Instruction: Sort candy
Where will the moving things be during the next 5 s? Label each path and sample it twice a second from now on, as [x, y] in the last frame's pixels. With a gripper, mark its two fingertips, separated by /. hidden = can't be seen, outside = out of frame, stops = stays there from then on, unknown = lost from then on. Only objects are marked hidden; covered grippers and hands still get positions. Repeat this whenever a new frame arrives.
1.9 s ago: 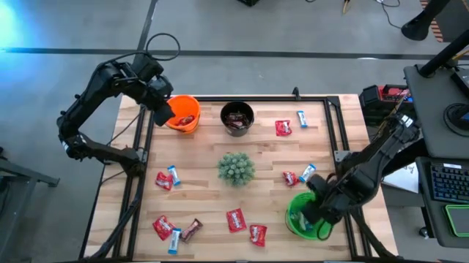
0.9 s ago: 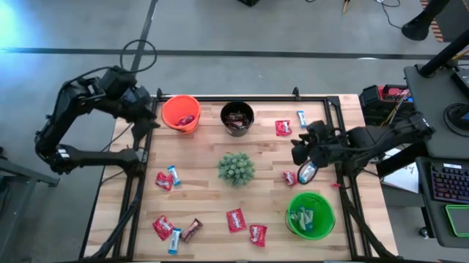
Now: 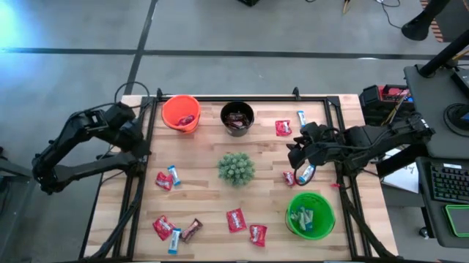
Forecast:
robot's left gripper: [145, 151]/[151, 153] [147, 151]/[151, 157] [148, 157]/[149, 164] [159, 164]/[158, 172] [163, 168]/[162, 176] [164, 166]/[166, 175] [168, 167]/[175, 172] [166, 171]/[176, 172] stops
robot's right gripper: [287, 145]/[293, 140] [286, 146]/[291, 141] [277, 137]/[282, 134] [277, 132]/[282, 129] [277, 133]/[282, 130] [276, 135]/[282, 132] [276, 137]/[281, 133] [276, 143]/[280, 137] [276, 146]/[279, 139] [277, 153]/[280, 146] [278, 153]/[280, 147]

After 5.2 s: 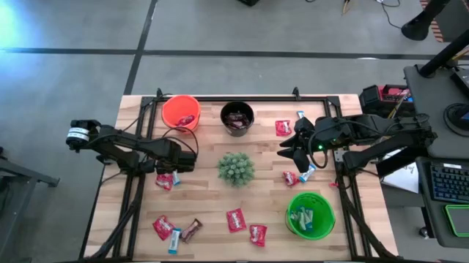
blue and white candy bar: [174, 175] [174, 175] [174, 176] [181, 172] [187, 169] [196, 163] [214, 150] [230, 138] [239, 130] [248, 128] [254, 127]
robot's left gripper: [168, 171]/[177, 171] [168, 171]/[177, 170] [170, 174]/[178, 173] [173, 174]/[174, 174] [182, 172]/[182, 172] [200, 158]/[200, 158] [214, 149]/[214, 149] [235, 132]/[235, 132] [244, 125]/[244, 125] [250, 125]/[250, 125] [260, 125]/[260, 125]
robot's right gripper: [278, 153]/[280, 147] [278, 153]/[280, 147] [277, 153]/[279, 146] [277, 153]/[279, 146] [277, 153]/[279, 146] [277, 142]/[281, 136] [281, 123]/[287, 118] [262, 141]/[266, 135] [251, 142]/[255, 134] [249, 141]/[252, 132] [249, 132]/[254, 124]

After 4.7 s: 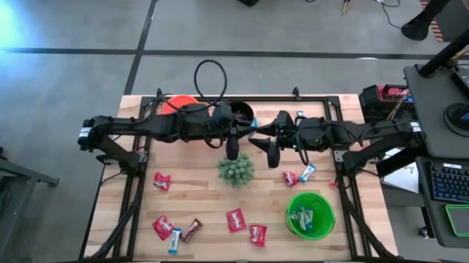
blue and white candy bar: [253, 128] [256, 126] [257, 126] [259, 128] [266, 144] [281, 175] [294, 200] [300, 212] hidden hidden hidden
robot's left gripper: [257, 126]/[257, 126] [259, 125]/[259, 125] [260, 126]/[260, 127] [259, 127]/[259, 128] [238, 130]/[239, 139] [218, 138]/[218, 146] [210, 141]/[210, 149] [205, 143]/[205, 151] [202, 144]/[202, 152] [187, 142]/[187, 150] [182, 140]/[182, 148]
robot's right gripper: [248, 140]/[252, 131] [249, 130]/[253, 122] [249, 129]/[252, 125] [250, 130]/[250, 130] [260, 148]/[260, 147] [280, 184]/[281, 183] [299, 213]/[300, 213] [309, 222]/[310, 221] [309, 223]/[315, 220] [297, 211]/[303, 209] [282, 183]/[288, 180]

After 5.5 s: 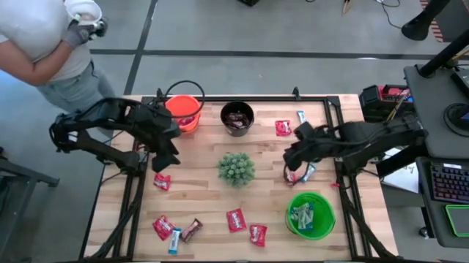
robot's left gripper: [178, 155]/[179, 163] [177, 156]/[184, 163] [182, 178]/[190, 187] [184, 192]/[191, 201] [181, 197]/[188, 205] [187, 213]/[194, 221] [186, 221]/[192, 229] [186, 226]/[192, 234] [187, 226]/[192, 234] [188, 227]/[192, 233] [191, 233]/[192, 234]
robot's right gripper: [286, 151]/[291, 147] [294, 146]/[298, 140] [295, 146]/[298, 140] [295, 147]/[298, 140] [294, 150]/[297, 144] [291, 152]/[295, 147] [289, 154]/[293, 149] [289, 154]/[293, 149] [288, 156]/[291, 152] stops

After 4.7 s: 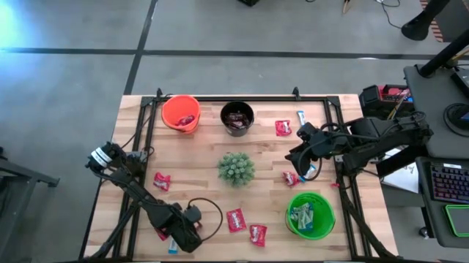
brown candy bar: [191, 230] [194, 230] [205, 215] [222, 179] [233, 127] [240, 118] [241, 115] stops
robot's left gripper: [189, 230]/[191, 233] [194, 236]/[194, 236] [199, 220]/[199, 220] [215, 178]/[215, 178] [227, 133]/[227, 134] [235, 118]/[235, 118] [239, 115]/[239, 115] stops
robot's right gripper: [286, 158]/[289, 153] [286, 157]/[289, 153] [285, 155]/[289, 150] [274, 154]/[277, 149] [265, 138]/[267, 132] [262, 133]/[264, 126] [255, 125]/[258, 119] [252, 126]/[255, 121] [250, 127]/[254, 122] [247, 127]/[250, 121] [247, 127]/[250, 119]

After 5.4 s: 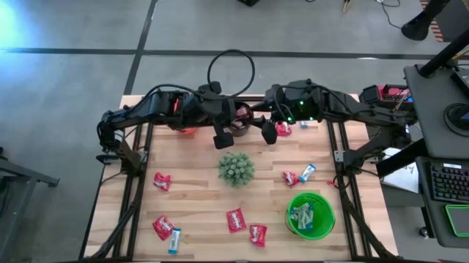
brown candy bar: [240, 113] [240, 113] [241, 110] [242, 107] [243, 104] [241, 108] [239, 111] [237, 115] [236, 122] stops
robot's left gripper: [238, 114]/[238, 114] [238, 113]/[238, 114] [239, 112]/[239, 112] [238, 108]/[239, 112] [226, 108]/[229, 118] [210, 113]/[213, 122] [204, 110]/[208, 118] [194, 101]/[198, 110] [184, 104]/[188, 113] [175, 123]/[179, 130] [171, 128]/[174, 136]
robot's right gripper: [246, 121]/[249, 111] [241, 117]/[244, 107] [242, 110]/[244, 104] [242, 108]/[243, 107] [249, 101]/[249, 100] [243, 105]/[244, 104] [242, 107]/[242, 106] [239, 111]/[241, 108] [250, 108]/[253, 102] [271, 100]/[275, 94] [279, 102]/[283, 98]

